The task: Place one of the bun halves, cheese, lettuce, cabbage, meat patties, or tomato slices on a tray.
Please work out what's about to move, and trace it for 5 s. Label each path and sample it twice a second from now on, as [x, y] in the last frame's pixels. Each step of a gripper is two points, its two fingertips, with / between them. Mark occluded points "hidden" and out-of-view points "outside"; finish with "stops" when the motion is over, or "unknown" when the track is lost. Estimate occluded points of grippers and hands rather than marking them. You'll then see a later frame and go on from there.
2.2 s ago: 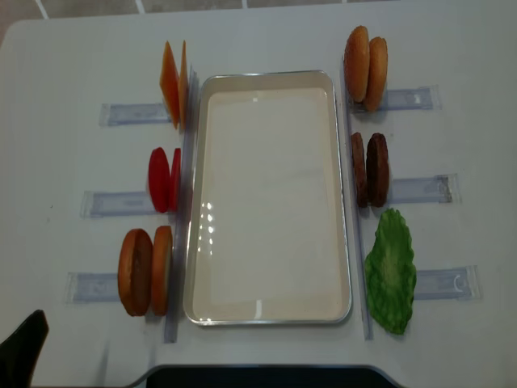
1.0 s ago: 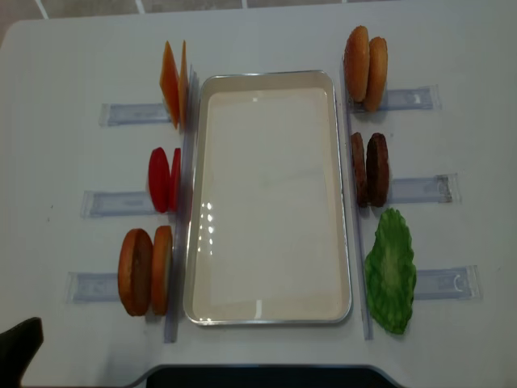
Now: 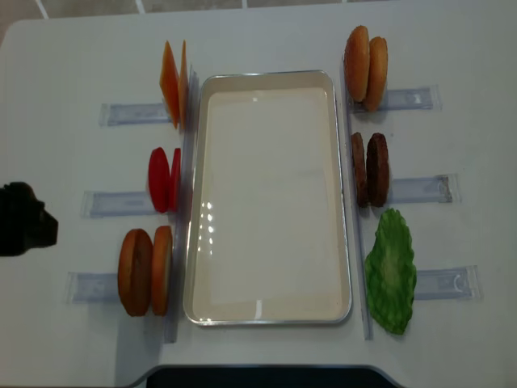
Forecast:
bun half with pale cut face: [162, 271] [162, 271] [162, 271] [162, 271] [162, 271] [162, 271] [162, 271] [160, 271] [157, 272] [157, 276] [170, 259]
black robot gripper: [8, 240]/[54, 239] [20, 235]/[63, 233] [37, 238]/[80, 237] [82, 250]/[122, 247] [119, 257]/[158, 255] [137, 260]/[177, 261] [141, 265]/[180, 268] [143, 266]/[176, 270] [145, 267]/[164, 271] [143, 269]/[161, 274] [155, 254]/[173, 257]

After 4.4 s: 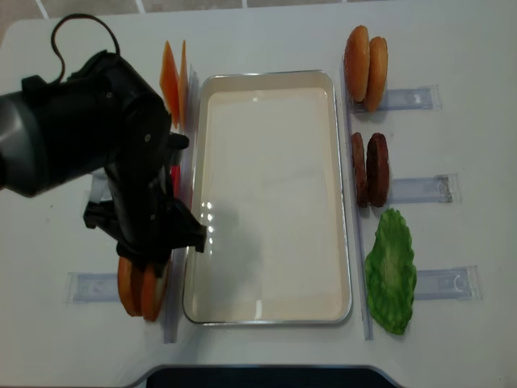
bun half with pale cut face: [155, 278] [169, 261] [182, 245] [196, 228] [218, 217] [249, 216] [269, 226] [275, 227] [279, 228] [279, 230] [272, 234]
black robot gripper: [141, 271]/[160, 276] [153, 255]/[172, 259] [165, 240]/[184, 242] [177, 225]/[196, 225] [198, 215]/[217, 216] [228, 216]/[247, 215] [249, 224]/[268, 224] [255, 225]/[273, 225] [260, 227]/[277, 226] [259, 231]/[279, 230] [247, 241]/[280, 237]

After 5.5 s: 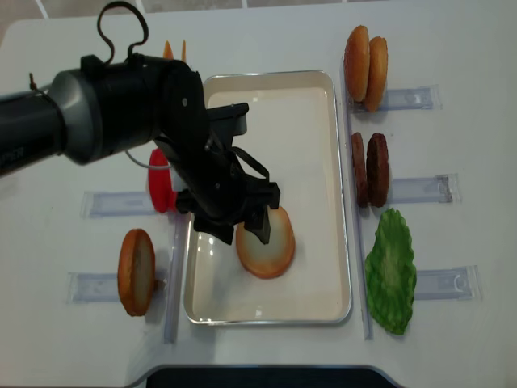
black robot gripper: [230, 243]/[266, 243] [209, 226]/[247, 234] [201, 208]/[241, 216] [172, 179]/[213, 184] [139, 147]/[181, 148] [92, 130]/[136, 129] [46, 116]/[91, 115] [33, 122]/[78, 123] [30, 178]/[76, 178] [18, 230]/[63, 228] [0, 266]/[42, 263]

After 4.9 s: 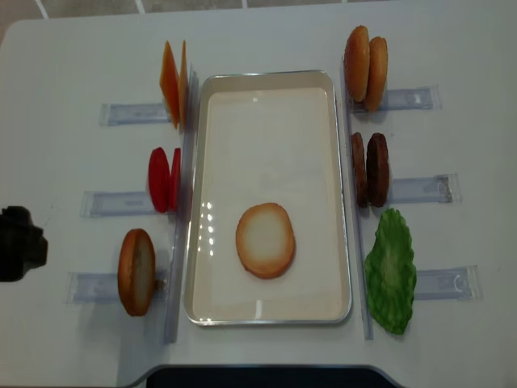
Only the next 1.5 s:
black robot gripper: [0, 261]/[44, 259] [0, 291]/[35, 288] [0, 312]/[25, 311] [0, 312]/[24, 311]

